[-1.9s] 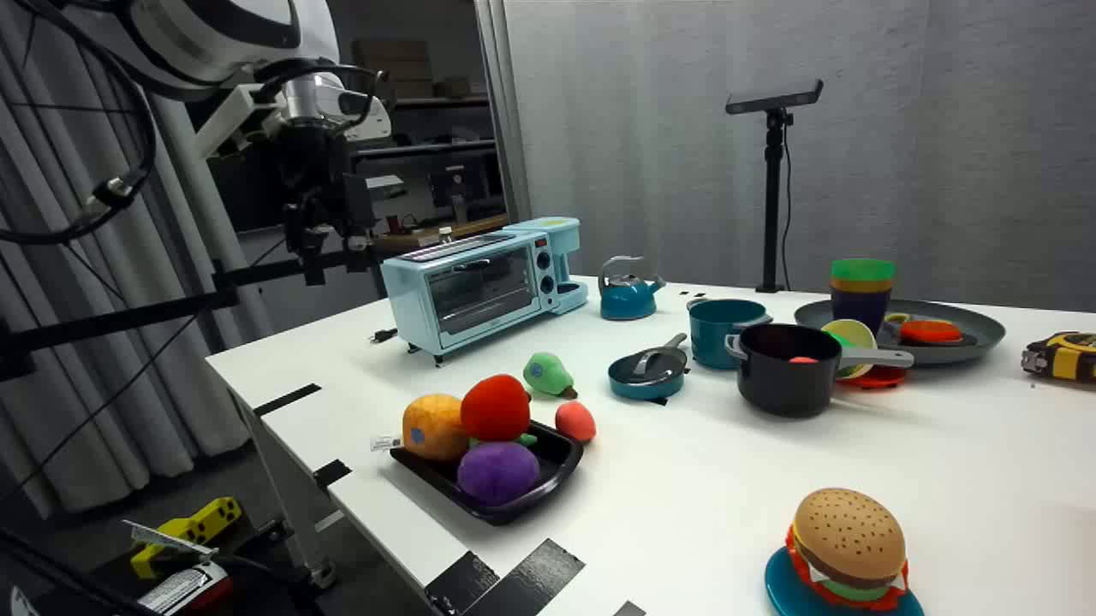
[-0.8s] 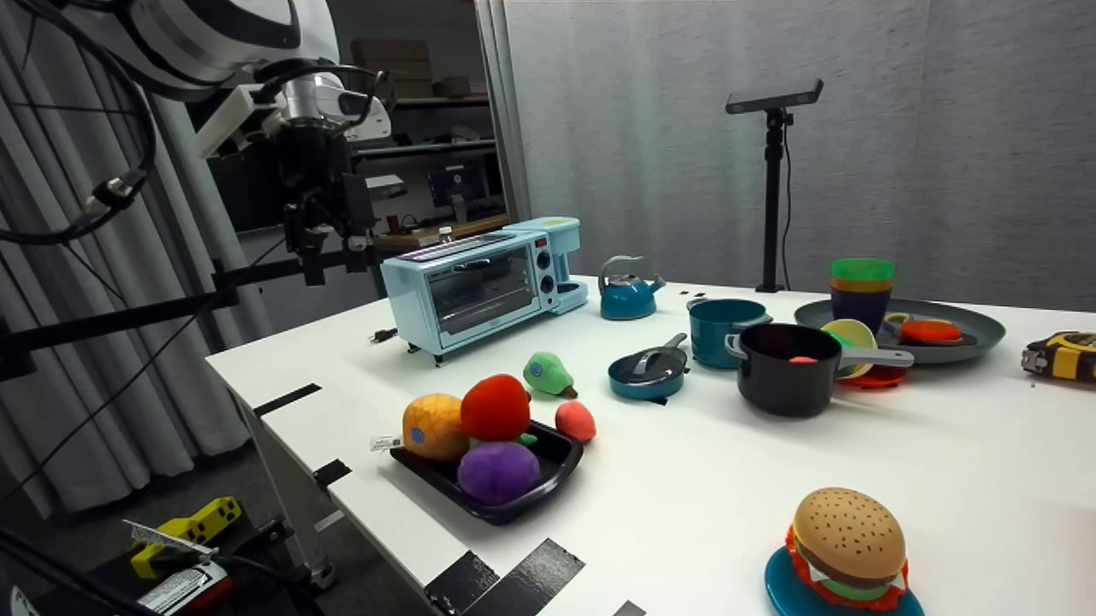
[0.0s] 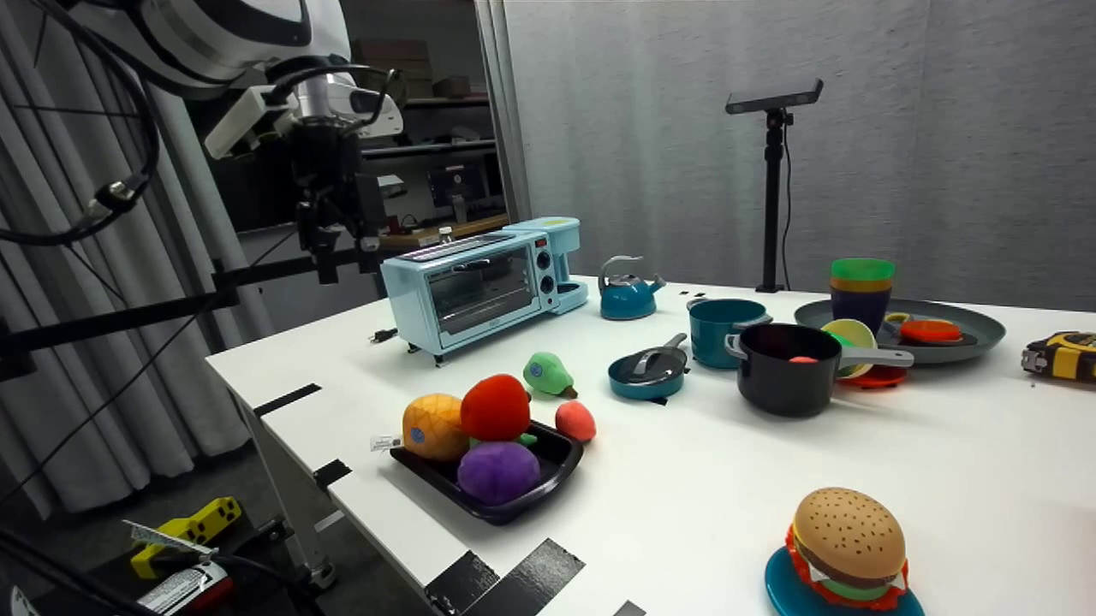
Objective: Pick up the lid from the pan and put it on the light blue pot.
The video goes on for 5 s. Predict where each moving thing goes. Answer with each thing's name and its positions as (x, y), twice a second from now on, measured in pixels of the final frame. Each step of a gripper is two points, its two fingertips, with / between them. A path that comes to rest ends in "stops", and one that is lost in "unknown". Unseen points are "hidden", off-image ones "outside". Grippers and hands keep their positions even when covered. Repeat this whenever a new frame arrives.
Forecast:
gripper: (371, 271)/(333, 282) (429, 279)/(392, 283) (500, 285)/(463, 283) (561, 285)/(519, 282) (563, 284)/(521, 281) (583, 289)/(538, 289) (631, 300)/(582, 303) (660, 315)/(611, 317) (663, 318)/(613, 320) (652, 328)/(604, 330) (663, 335)/(616, 337)

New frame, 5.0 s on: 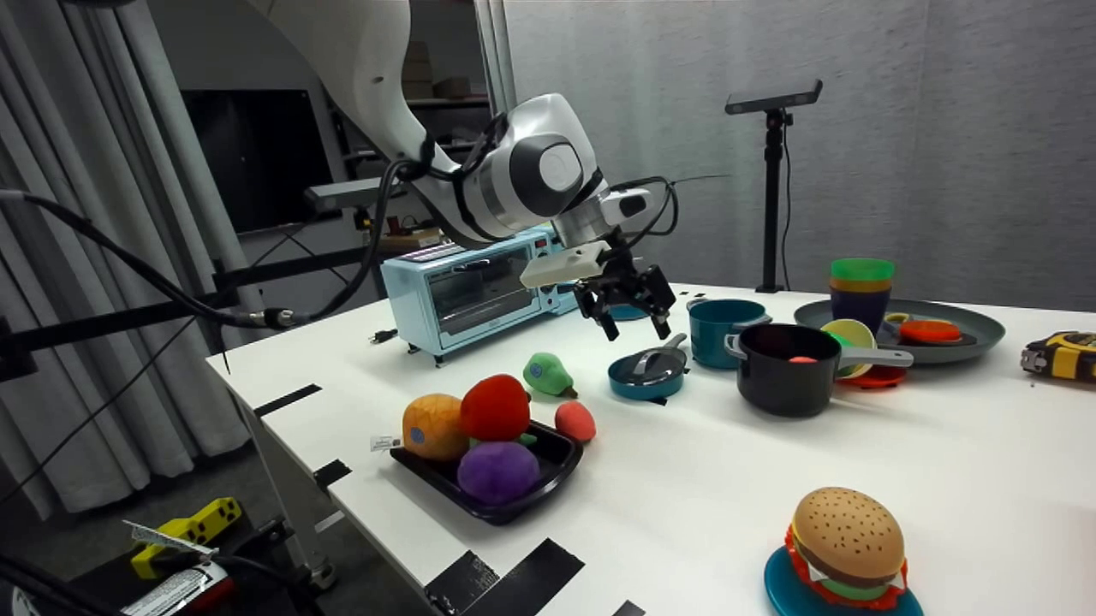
grey translucent lid: (647, 366) (647, 366) (647, 366) (646, 366) (648, 358) (662, 334) (679, 304) (696, 274) (690, 270) stops
gripper: (663, 335)/(616, 337) (669, 344)/(622, 346) (662, 350)/(632, 351) (652, 353)/(645, 354) (654, 350)/(647, 351) (658, 308)/(651, 309) (686, 271)/(678, 271) (706, 256)/(697, 257) (698, 254)/(690, 255) stops

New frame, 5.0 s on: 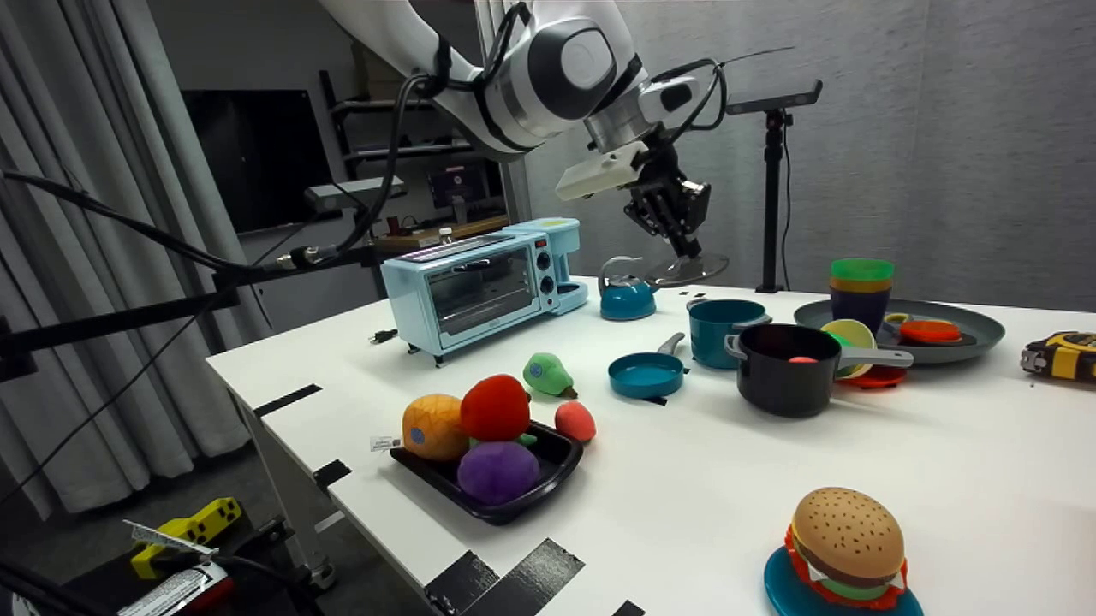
grey translucent lid: (687, 270) (687, 270) (698, 267) (713, 262) (719, 270) (720, 284) (722, 299) (726, 306) stops
gripper: (695, 254)/(687, 255) (695, 255)/(687, 255) (699, 246)/(691, 247) (723, 237)/(715, 238) (728, 262)/(720, 263) (728, 277)/(721, 277) (728, 286)/(721, 287) (733, 291)/(726, 292) (739, 296)/(729, 296) (750, 295)/(713, 296) (756, 277)/(709, 281)

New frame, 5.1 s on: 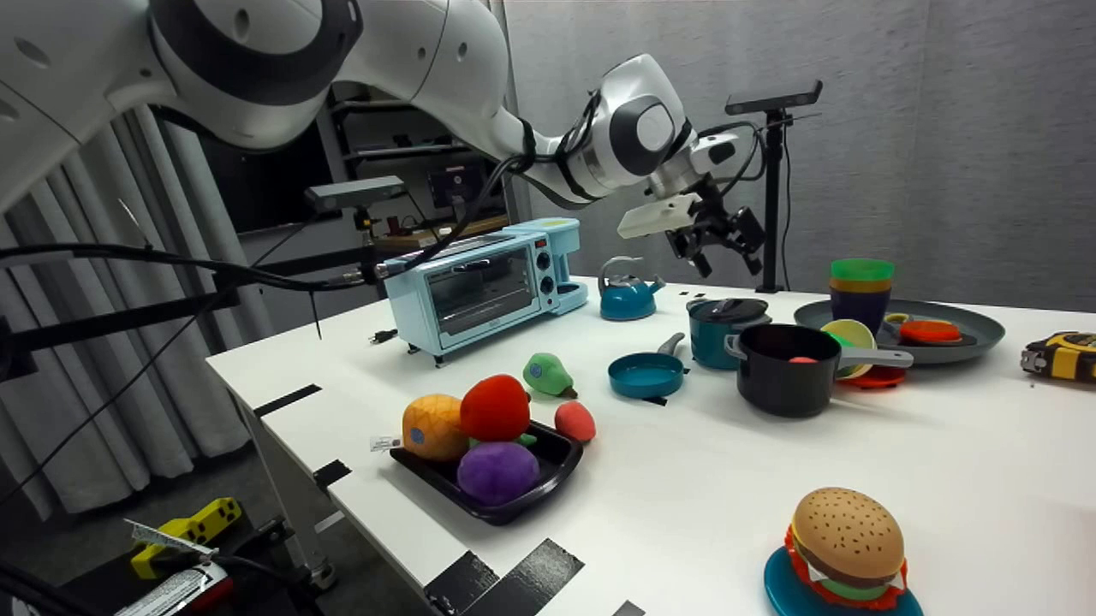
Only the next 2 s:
gripper: (756, 272)/(710, 275) (744, 217)/(697, 226) (718, 205)/(672, 217) (694, 201)/(647, 215) (680, 204)/(633, 219)

